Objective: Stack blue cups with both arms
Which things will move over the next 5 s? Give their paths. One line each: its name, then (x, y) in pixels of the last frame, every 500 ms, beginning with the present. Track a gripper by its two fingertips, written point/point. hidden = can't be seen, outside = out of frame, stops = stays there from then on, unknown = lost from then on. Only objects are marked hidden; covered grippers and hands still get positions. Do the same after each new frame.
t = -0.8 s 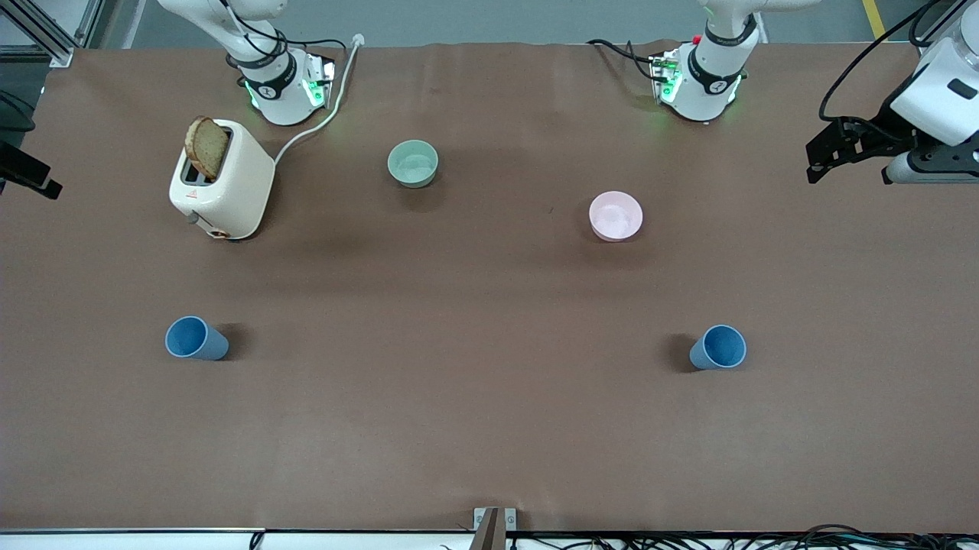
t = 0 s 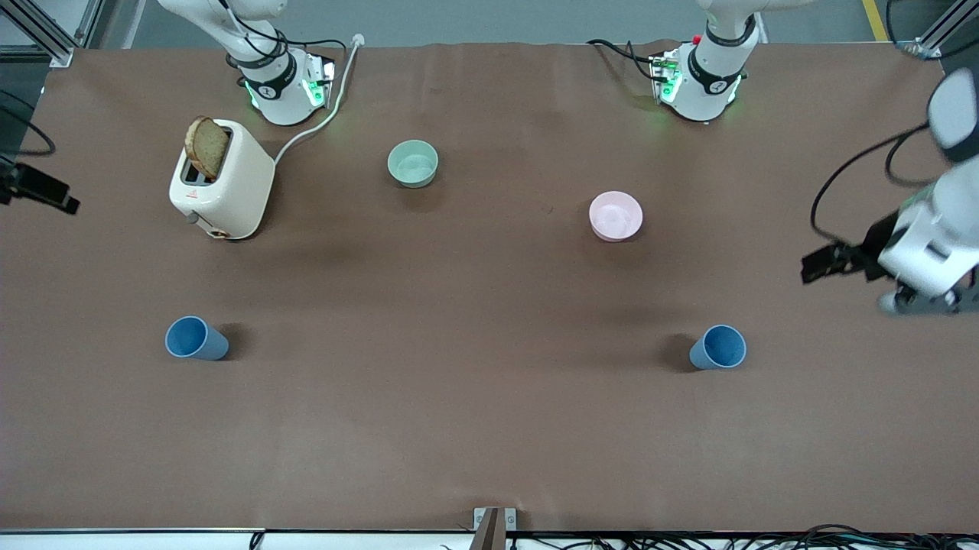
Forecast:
blue cup: (196, 339) (196, 339) (196, 339) (196, 339) (201, 338) (242, 325) (282, 313) (364, 291) (462, 280) (493, 286) (493, 286)
blue cup: (717, 348) (717, 348) (716, 348) (707, 347) (658, 346) (594, 332) (529, 318) (489, 309) stops
robot's left gripper: (805, 279)/(862, 276) (734, 346)/(778, 338) (713, 345)/(748, 339) (721, 341)/(725, 340) (661, 336)/(662, 335) (521, 298)/(523, 297) (490, 299)/(501, 291) (529, 317)/(567, 291) (718, 260)/(774, 240) (816, 203)/(886, 195) (833, 176)/(903, 173)
robot's right gripper: (15, 201)/(76, 210) (96, 309)/(147, 312) (125, 334)/(170, 334) (152, 338)/(191, 337) (175, 340)/(180, 339) (150, 332)/(152, 332) (200, 316)/(202, 317) (339, 286)/(341, 287) (468, 258)/(470, 259) (476, 280)/(478, 281) (474, 281)/(476, 282)

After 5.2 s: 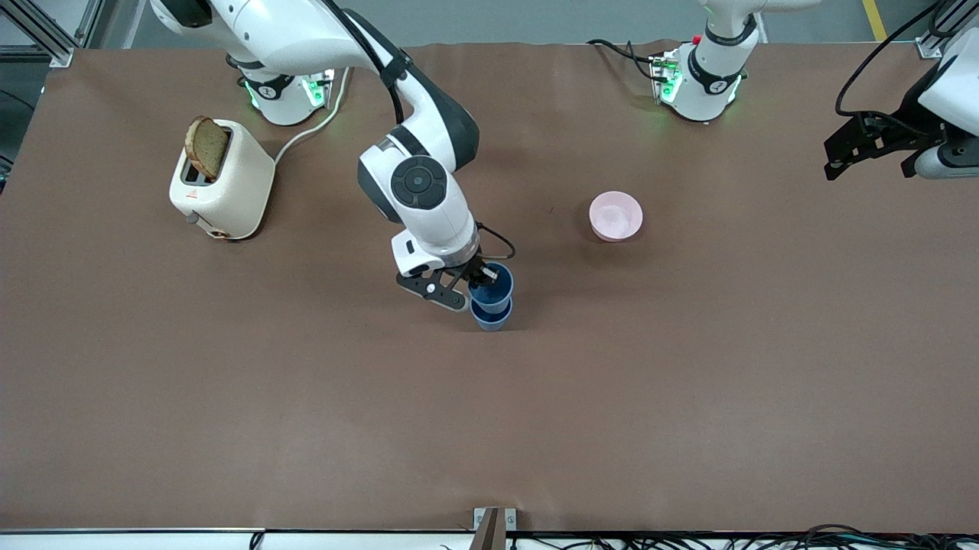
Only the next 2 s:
robot's right gripper: (473, 282)/(475, 283) (469, 282)/(478, 285) (428, 283)/(468, 300) (204, 261)/(253, 290) (42, 203)/(101, 221)

